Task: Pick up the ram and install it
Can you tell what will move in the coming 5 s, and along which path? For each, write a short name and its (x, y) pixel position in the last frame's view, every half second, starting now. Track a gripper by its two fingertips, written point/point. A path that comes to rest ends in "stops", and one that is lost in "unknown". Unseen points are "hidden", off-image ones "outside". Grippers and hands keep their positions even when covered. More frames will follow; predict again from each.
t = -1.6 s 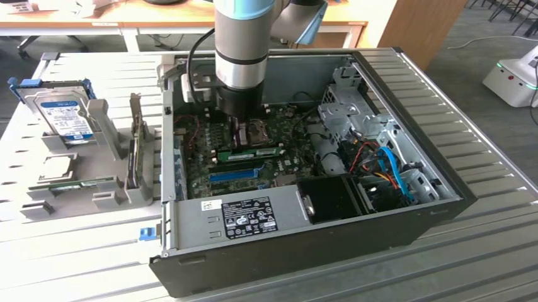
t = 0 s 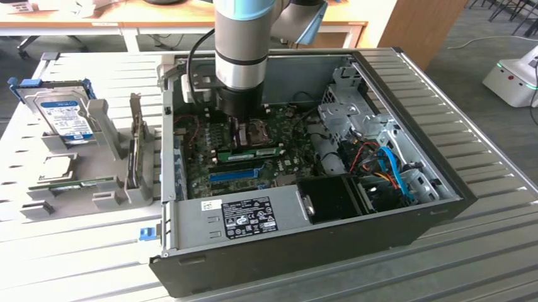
black two-finger gripper: (237, 153)/(237, 150) (237, 153)/(237, 150) (237, 153)/(237, 150) (237, 153)/(237, 150) (237, 153)/(237, 151) (237, 154)/(237, 151) (237, 154)/(237, 151) (237, 149)/(237, 146) (237, 143)/(237, 140) (237, 137)/(237, 134) (237, 131)/(237, 128)

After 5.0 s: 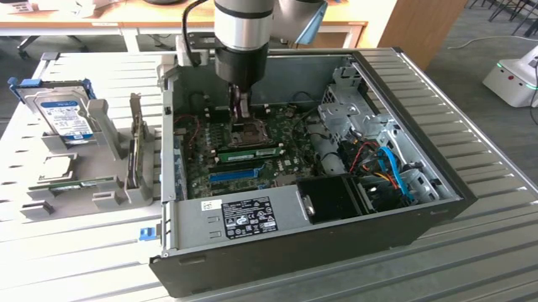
black two-finger gripper: (237, 131)/(237, 128) (237, 126)/(237, 123) (237, 122)/(237, 119) (238, 118)/(238, 115) (238, 114)/(238, 111) (238, 111)/(238, 109) (238, 110)/(238, 107) (240, 110)/(240, 107) (249, 109)/(249, 106) (256, 108)/(256, 105) (261, 107)/(261, 105)

